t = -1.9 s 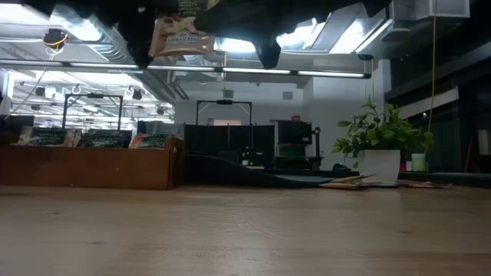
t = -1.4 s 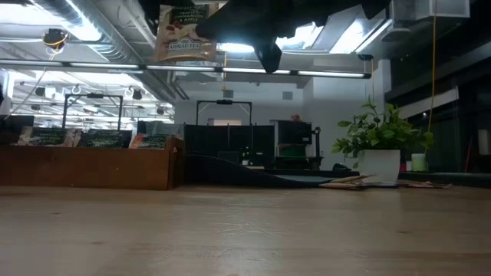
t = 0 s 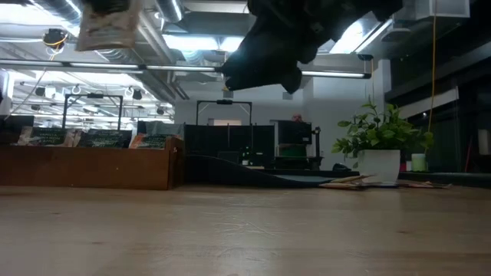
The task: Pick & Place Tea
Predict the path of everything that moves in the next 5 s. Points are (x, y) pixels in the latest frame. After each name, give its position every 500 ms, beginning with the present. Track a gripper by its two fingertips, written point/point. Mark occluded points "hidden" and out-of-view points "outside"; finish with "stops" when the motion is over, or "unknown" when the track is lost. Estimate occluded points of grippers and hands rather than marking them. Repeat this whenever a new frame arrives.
beige Ahmad tea packet: (110, 20) (50, 103) (41, 127) (41, 135) (40, 141) (38, 147) stops
beige Ahmad tea packet: (351, 180) (351, 180) (351, 180) (351, 180) (352, 181) (353, 181) (351, 182) (346, 183) (341, 187) (337, 191) (333, 195)
beige Ahmad tea packet: (341, 186) (341, 186) (341, 186) (341, 186) (341, 186) (341, 186) (335, 185) (324, 186) (311, 190) (298, 195) (288, 199)
robot's left gripper: (110, 12)/(110, 12) (49, 92)/(49, 92) (43, 117)/(43, 117) (43, 118)/(41, 116) (84, 84)/(76, 70) (117, 93)/(106, 79) (123, 99)/(113, 87) (129, 98)/(120, 86) (157, 63)/(149, 49) (192, 48)/(186, 35) (248, 64)/(248, 64)
robot's right gripper: (224, 73)/(228, 86) (229, 71)/(235, 85) (235, 81)/(241, 93) (259, 111)/(264, 118) (338, 153)/(343, 146) (362, 180)/(362, 169) (353, 194)/(349, 185) (354, 200)/(354, 200) (308, 172)/(308, 173) (319, 103)/(317, 111) (383, 128)/(382, 134)

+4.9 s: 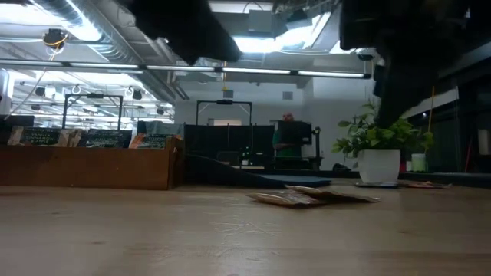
beige Ahmad tea packet: (333, 195) (333, 195) (333, 195) (333, 195) (348, 195) (351, 192) (351, 189) (354, 188) (349, 186) (354, 187) (331, 165)
beige Ahmad tea packet: (288, 199) (288, 199) (288, 199) (288, 199) (297, 197) (297, 195) (295, 193) (307, 197) (288, 200) (292, 201) (281, 202)
robot's left gripper: (238, 56)/(237, 56) (279, 108)/(279, 108) (291, 144)/(291, 144) (284, 151)/(284, 151) (291, 187)/(291, 187) (295, 184)/(295, 184) (316, 169)/(316, 169) (316, 197)/(316, 197) (293, 190)/(293, 190) (294, 163)/(294, 159) (267, 82)/(264, 68)
robot's right gripper: (378, 122)/(377, 127) (393, 169)/(398, 178) (394, 189)/(402, 200) (386, 185)/(394, 197) (376, 179)/(386, 193) (360, 201)/(372, 213) (347, 193)/(357, 205) (349, 205)/(353, 210) (347, 203)/(348, 203) (352, 198)/(352, 198) (340, 181)/(340, 181)

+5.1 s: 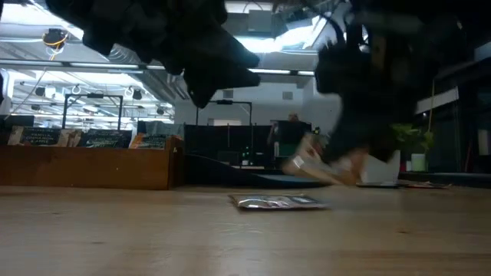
beige Ahmad tea packet: (325, 159) (278, 100) (272, 94) (257, 83) (251, 82) (239, 64) (221, 33) (203, 3) hidden hidden hidden
robot's left gripper: (258, 79)/(256, 63) (260, 65)/(261, 48) (260, 66)/(259, 50) (257, 71)/(257, 55) (256, 63)/(256, 63) (245, 77)/(245, 77) (206, 66)/(206, 65) outside outside outside outside
robot's right gripper: (327, 166)/(327, 166) (280, 104)/(280, 104) (272, 96)/(272, 96) (257, 80)/(257, 80) (254, 79)/(255, 82) (254, 77)/(260, 92) (260, 83)/(268, 105) (221, 38)/(233, 67) (209, 2)/(221, 35) outside/(216, 16) outside/(215, 7)

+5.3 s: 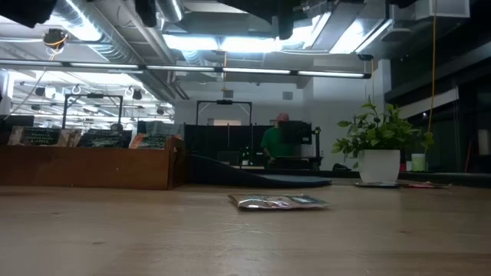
beige Ahmad tea packet: hidden hidden (193, 2) (193, 10) (194, 15) (166, 47) (70, 74) (40, 105) (30, 127) (33, 141) (37, 150)
robot's left gripper: outside outside outside outside outside (171, 36)/(171, 36) (81, 65)/(80, 65) (39, 95)/(38, 94) (44, 111)/(44, 111) (48, 112)/(46, 111) (94, 75)/(90, 65)
robot's right gripper: outside outside outside (212, 15)/(212, 15) (213, 18)/(213, 18) (214, 20)/(215, 23) (221, 40)/(227, 64) (230, 65)/(237, 84) (231, 67)/(238, 86) (230, 68)/(237, 86) (238, 76)/(245, 97)

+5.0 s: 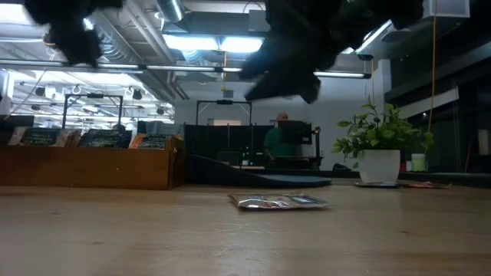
beige Ahmad tea packet: (278, 202) (278, 202) (278, 202) (285, 202) (293, 200) (301, 198) (299, 198) (286, 184) (257, 150) (237, 126) (222, 112)
robot's left gripper: (94, 75)/(90, 65) (157, 90)/(152, 84) (206, 130)/(206, 130) (225, 176)/(225, 176) (242, 206)/(242, 206) (251, 201)/(251, 201) (250, 199)/(250, 199) (216, 115)/(215, 111) (212, 96)/(212, 84) (219, 103)/(218, 84) (218, 104)/(218, 84)
robot's right gripper: (238, 76)/(245, 97) (319, 144)/(323, 158) (326, 152)/(325, 163) (328, 183)/(328, 191) (321, 204)/(327, 212) (304, 196)/(312, 206) (307, 203)/(307, 204) (309, 203)/(309, 203) (271, 145)/(271, 145) (253, 115)/(253, 115) (236, 102)/(236, 102)

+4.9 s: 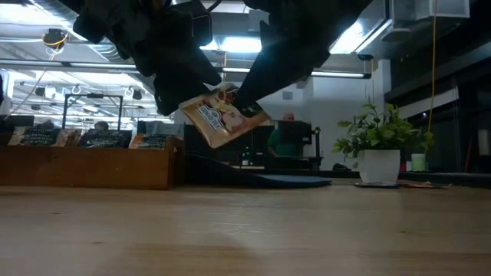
beige Ahmad tea packet: (225, 115) (209, 101) (194, 113) (199, 87) (207, 41) hidden hidden hidden hidden (209, 18) (209, 19)
robot's left gripper: (218, 104)/(218, 84) (214, 105)/(213, 93) (200, 104)/(200, 103) (205, 94)/(205, 93) (230, 34)/(230, 33) outside outside outside outside (221, 10)/outside (216, 5)/(216, 4)
robot's right gripper: (239, 104)/(239, 104) (224, 91)/(224, 91) (229, 97)/(232, 100) (236, 118)/(244, 129) (203, 56)/(212, 78) (227, 6)/(231, 23) outside outside (223, 31)/(223, 31) (226, 38)/(226, 38) (226, 37)/(226, 38)

